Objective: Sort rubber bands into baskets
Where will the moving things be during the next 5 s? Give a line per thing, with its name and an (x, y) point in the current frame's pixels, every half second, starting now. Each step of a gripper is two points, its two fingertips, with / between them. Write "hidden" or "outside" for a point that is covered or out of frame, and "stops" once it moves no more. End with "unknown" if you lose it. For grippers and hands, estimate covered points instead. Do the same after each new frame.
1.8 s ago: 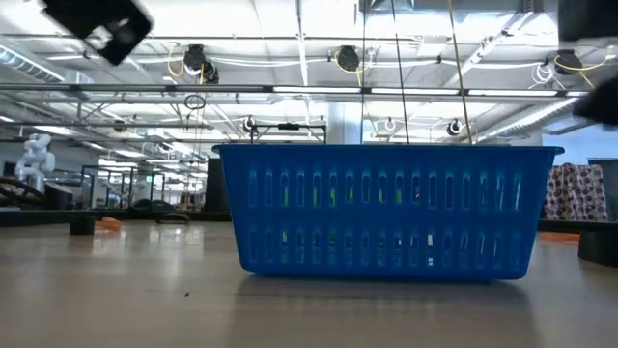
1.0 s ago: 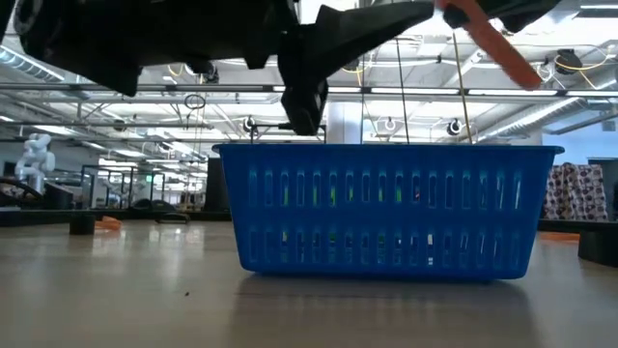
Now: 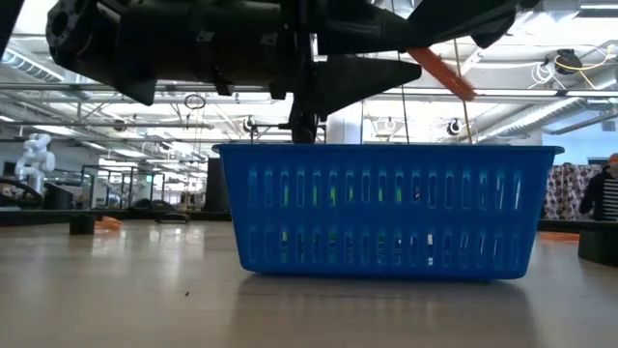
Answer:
robot's left gripper: (421, 66)/(430, 35) (422, 72)/(424, 67) (426, 68)/(426, 68) (217, 30)/(217, 30) outside outside outside (19, 131)/outside (162, 104)/(152, 103) (159, 136)/(148, 135) (218, 106)/(206, 96)
robot's right gripper: (399, 46)/(399, 46) (405, 50)/(405, 50) (421, 59)/(417, 65) (512, 71)/(490, 89) (570, 131)/(548, 139) (578, 145)/(555, 149) (557, 149)/(543, 149) (560, 168)/(556, 166) (543, 217)/(547, 213) (574, 247)/(576, 246) (547, 213)/(547, 213)

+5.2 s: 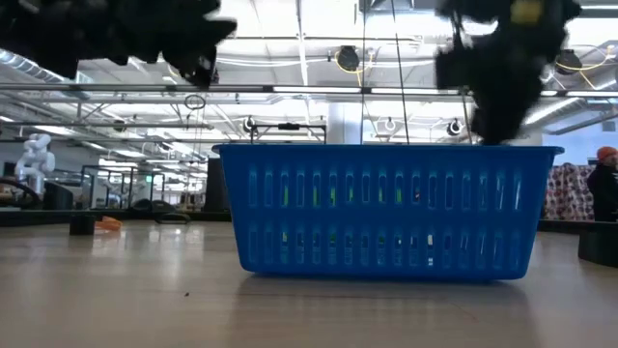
orange rubber band: hidden (460, 70) (457, 58) (439, 46) (411, 55) (272, 70) hidden hidden hidden hidden hidden
robot's left gripper: (234, 26)/(216, 6) (325, 16)/(309, 3) (411, 38)/(406, 31) (413, 60)/(411, 56) (412, 61)/(412, 60) (361, 56)/(361, 56) outside outside outside outside (59, 127)/(37, 121)
robot's right gripper: (487, 166)/(487, 166) (457, 28)/(457, 28) (465, 49)/(465, 49) (445, 8)/(445, 8) (441, 10)/(439, 13) (440, 65)/(419, 93) (452, 60)/(424, 98) (459, 73)/(431, 108) (459, 73)/(431, 108) (446, 84)/(421, 115) (456, 98)/(436, 121)

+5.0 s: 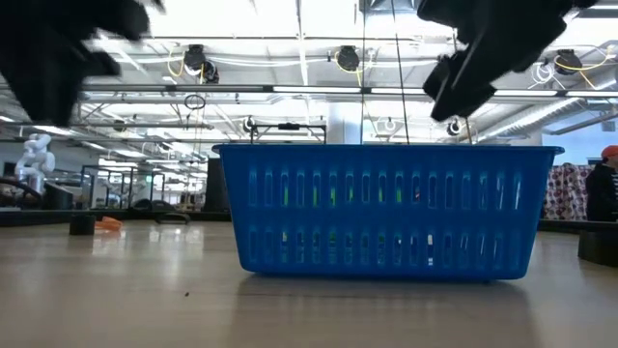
orange rubber band: (107, 223) (107, 223) (109, 222) (113, 217) (116, 214) hidden hidden hidden hidden hidden hidden
robot's left gripper: (59, 127)/(37, 121) (109, 202)/(102, 202) (114, 215)/(110, 215) (102, 229)/(97, 230) (131, 183)/(131, 183) outside outside outside outside outside (239, 139)/(239, 140)
robot's right gripper: (456, 98)/(436, 121) (455, 99)/(440, 113) (455, 100)/(438, 111) (456, 101)/(439, 113) (433, 116)/(421, 125) (422, 126)/(414, 129) (401, 97)/(392, 100) (379, 74)/(375, 76) (378, 73)/(374, 74) (375, 78)/(372, 78) (372, 113)/(378, 109)

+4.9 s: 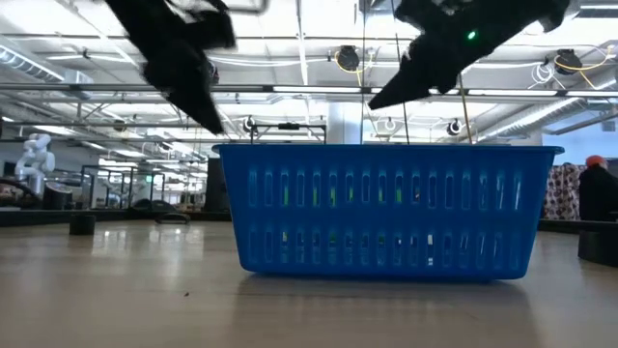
orange rubber band: hidden hidden hidden hidden hidden (339, 138) (252, 127) hidden hidden hidden hidden
robot's left gripper: (221, 131)/(219, 133) (287, 121)/(288, 119) (267, 98)/(268, 96) (268, 95)/(269, 93) (268, 99)/(268, 97) (266, 120)/(266, 119) (223, 161)/(218, 154) (165, 183)/(165, 178) (170, 180)/(172, 179) stops
robot's right gripper: (369, 105)/(372, 103) (407, 162)/(417, 159) (442, 205)/(456, 202) (446, 232)/(459, 230) (445, 214)/(445, 214) (357, 141)/(357, 141) (271, 118)/(271, 119) (35, 46)/(35, 46) outside outside outside

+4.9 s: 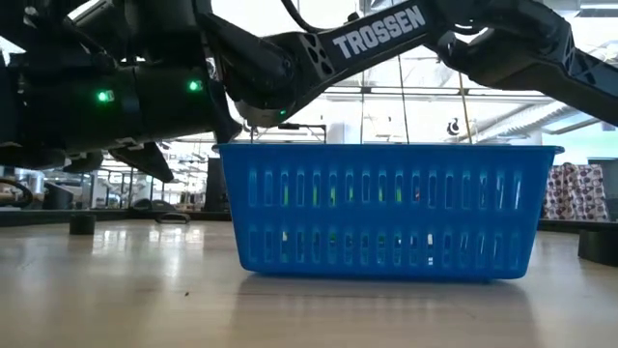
robot's left gripper: (169, 181)/(171, 179) (185, 161)/(188, 157) (193, 155)/(195, 150) (190, 154)/(191, 149) (206, 166)/(208, 162) (236, 158)/(238, 157) (295, 192)/(296, 194) (303, 212)/(301, 215) (302, 228)/(298, 228) (291, 226)/(291, 226) (286, 109)/(286, 108)
robot's right gripper: outside (71, 75)/(77, 93) (279, 115)/(276, 123) (311, 189)/(316, 193) (314, 215)/(322, 216) (312, 174)/(318, 175) (362, 127)/(365, 130) (383, 135)/(385, 139) (383, 134)/(384, 137) (381, 130)/(382, 134) (384, 134)/(384, 137)

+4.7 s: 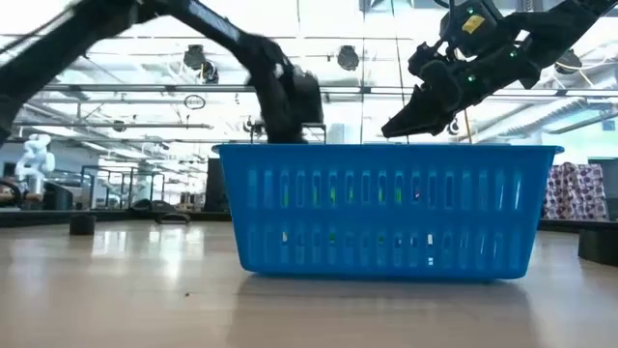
wide black rubber band: (82, 225) (82, 225) (82, 225) (82, 225) (82, 225) (82, 225) (82, 225) (82, 225) (82, 225) (82, 225) (98, 213)
robot's left gripper: (296, 184)/(296, 184) (256, 52)/(256, 52) (123, 43)/(123, 43) outside outside outside outside outside (101, 179)/(83, 175) (99, 220)/(81, 221) (100, 215)/(98, 215)
robot's right gripper: (381, 131)/(383, 135) (387, 136)/(386, 139) (385, 115)/(381, 120) (382, 88)/(377, 96) (386, 71)/(379, 81) (401, 60)/(391, 73) (398, 87)/(393, 98) (410, 110)/(406, 120) (413, 134)/(409, 142) (420, 151)/(416, 158) (418, 149)/(414, 155)

